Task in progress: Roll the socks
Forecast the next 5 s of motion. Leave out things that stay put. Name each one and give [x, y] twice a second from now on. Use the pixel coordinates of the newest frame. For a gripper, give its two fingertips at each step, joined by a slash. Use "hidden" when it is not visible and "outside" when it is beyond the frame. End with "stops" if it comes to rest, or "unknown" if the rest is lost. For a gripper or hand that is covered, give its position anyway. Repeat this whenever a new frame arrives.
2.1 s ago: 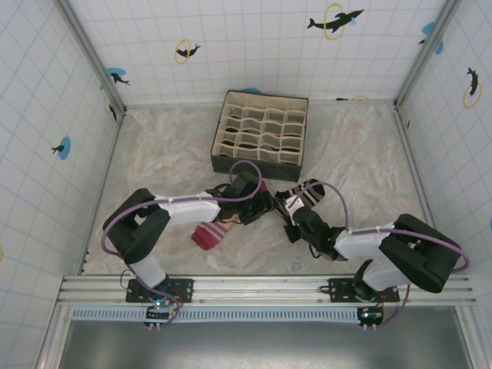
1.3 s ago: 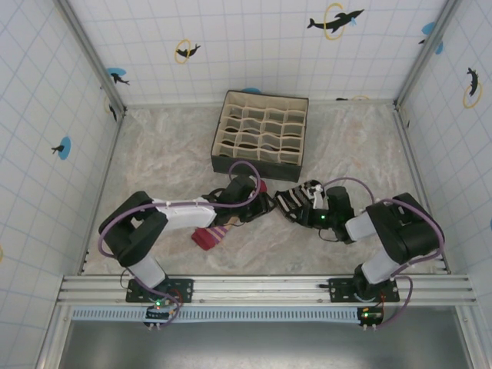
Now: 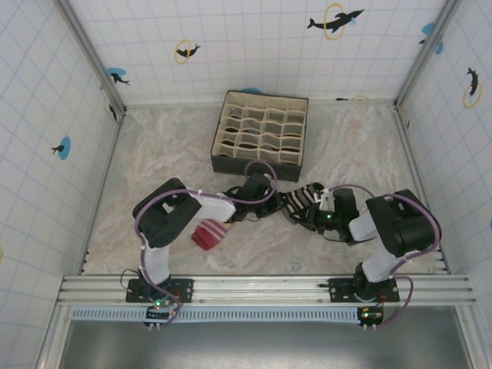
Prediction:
black striped socks: [301, 200] [296, 201] [293, 202] [292, 203] [290, 202] [291, 199] stops
robot's left gripper: [283, 205]/[286, 203] [276, 204]/[278, 203] [271, 205]/[273, 205] [269, 208]/[270, 207] [269, 209]/[271, 208] [262, 212]/[276, 204] [265, 204]/[280, 195] [265, 207]/[278, 199] [267, 208]/[280, 201] [272, 203]/[281, 198] [276, 200]/[277, 199]
robot's right gripper: [291, 215]/[292, 217] [289, 206]/[299, 209] [278, 224]/[295, 212] [277, 226]/[293, 212] [277, 223]/[288, 214] [285, 218]/[287, 217] [285, 215]/[287, 214] [286, 214]/[287, 214] [285, 213]/[286, 214] [285, 213]/[286, 214] [286, 211]/[294, 216]

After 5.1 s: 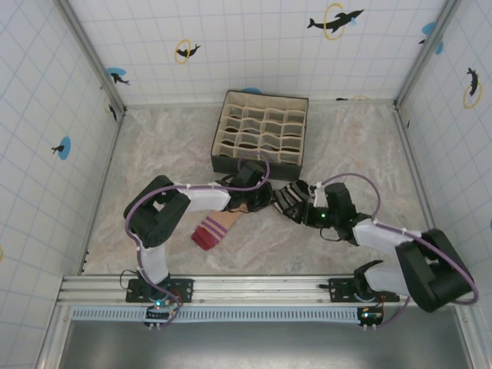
black striped socks: [291, 198] [290, 203] [289, 208] [288, 207] [288, 203] [289, 201] [287, 201] [288, 201] [288, 201] [288, 201] [284, 204]
robot's left gripper: [275, 201]/[276, 200] [273, 207]/[274, 207] [272, 212]/[273, 211] [270, 213]/[272, 212] [263, 216]/[277, 209] [269, 206]/[283, 199] [268, 211]/[281, 203] [270, 210]/[281, 204] [279, 203]/[280, 203] [278, 205]/[279, 204] [273, 209]/[274, 208]
robot's right gripper: [284, 212]/[295, 215] [280, 225]/[298, 215] [275, 228]/[290, 212] [279, 221]/[286, 215] [286, 218]/[289, 216] [288, 214]/[291, 213] [285, 213]/[287, 213] [285, 213]/[286, 213] [286, 211]/[289, 213] [286, 210]/[299, 209] [279, 223]/[296, 212]

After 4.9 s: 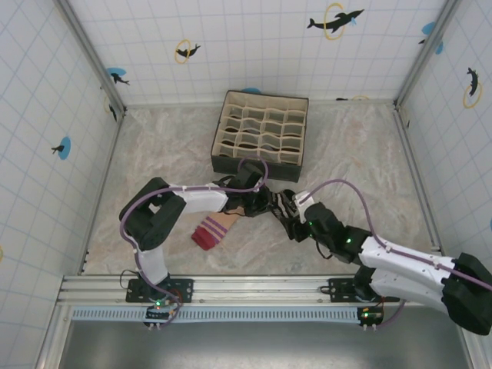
black striped socks: [284, 204] [283, 204] [282, 204] [281, 204] [282, 201] [283, 198] [281, 200] [284, 201] [290, 202] [294, 207] [294, 209]
robot's left gripper: [274, 208]/[275, 207] [273, 210]/[274, 210] [273, 211]/[274, 211] [269, 212]/[273, 210] [265, 213]/[280, 206] [267, 205]/[280, 199] [267, 206]/[279, 201] [272, 205]/[281, 201] [282, 203]/[284, 202] [287, 207]/[289, 207] [288, 208]/[290, 207]
robot's right gripper: [281, 219]/[298, 209] [273, 226]/[289, 211] [276, 222]/[288, 211] [282, 218]/[286, 215] [283, 214]/[287, 212] [282, 212]/[286, 211] [283, 213]/[286, 214] [285, 215]/[287, 216] [287, 216]/[295, 222] [296, 204]/[310, 212] [291, 209]/[301, 214]

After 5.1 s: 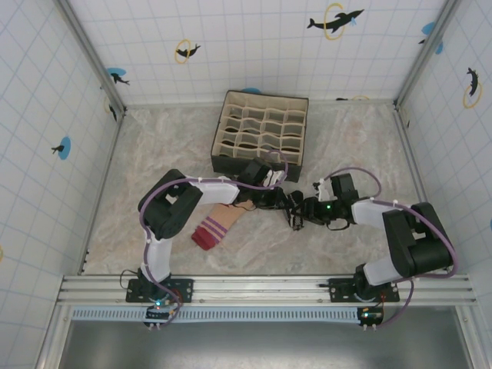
black striped socks: [294, 209] [294, 210] [304, 192] [302, 178] [289, 151] [269, 131] [271, 121] [272, 121] [272, 125] [273, 129] [273, 131]
robot's left gripper: [288, 208]/[291, 207] [284, 209]/[294, 207] [283, 190]/[294, 188] [248, 165]/[262, 162] [206, 151]/[220, 146] [206, 155]/[218, 149] [213, 158]/[223, 153] [219, 162]/[228, 157] [220, 158]/[231, 150] [223, 146]/[234, 136] [240, 134]/[254, 122]
robot's right gripper: [291, 212]/[299, 216] [294, 214]/[297, 216] [303, 198]/[307, 199] [302, 185]/[307, 184] [290, 159]/[295, 158] [272, 139]/[276, 137] [272, 128]/[276, 127] [273, 127]/[277, 126] [275, 137]/[279, 136] stops

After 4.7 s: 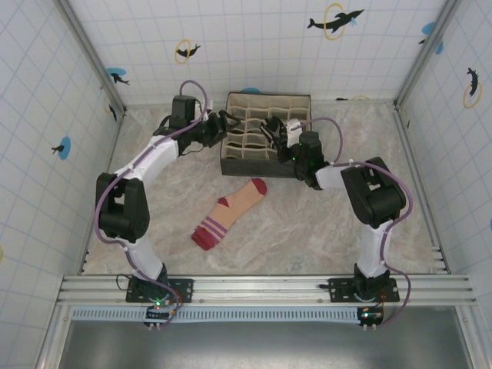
black striped socks: [273, 131] [273, 131] [273, 132] [273, 132] [274, 132] [275, 132] [277, 133] [278, 134] [278, 137] [278, 139] [278, 141]
robot's left gripper: [228, 134]/[240, 123] [247, 134]/[262, 122] [259, 128]/[274, 117] [268, 133]/[283, 123] [271, 133]/[280, 128] [273, 130]/[276, 129] [277, 130]/[280, 129] [279, 132]/[282, 132] [277, 134]/[281, 135] [277, 136]/[280, 137] [275, 139]/[285, 143]
robot's right gripper: [274, 137]/[278, 136] [274, 139]/[278, 137] [273, 139]/[277, 137] [273, 139]/[277, 137] [274, 139]/[278, 137] [272, 141]/[281, 136] [277, 141]/[292, 136] [289, 149]/[306, 145] [298, 157]/[316, 154] stops

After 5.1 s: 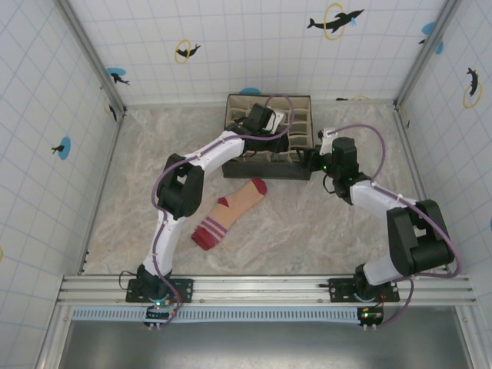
tan and red socks: [229, 214] [229, 214] [229, 214] [229, 214] [229, 214] [229, 214] [229, 214] [232, 214] [244, 211] [257, 207] [258, 207]
robot's left gripper: [273, 139]/[286, 144] [269, 135]/[290, 143] [251, 119]/[273, 121] [227, 156]/[250, 154] [216, 172]/[239, 170] [214, 179]/[238, 177] [222, 188]/[244, 188] [233, 200]/[252, 201] [250, 199]/[269, 199] [267, 190]/[287, 189] [224, 195]/[244, 191]
robot's right gripper: [298, 149]/[315, 147] [295, 130]/[304, 131] [284, 126]/[290, 130] [261, 127]/[267, 132] [261, 131]/[267, 137] [263, 127]/[271, 134] [271, 117]/[282, 121] [289, 161]/[307, 164] [300, 197]/[317, 200] [300, 206]/[315, 209] [288, 217]/[306, 215]

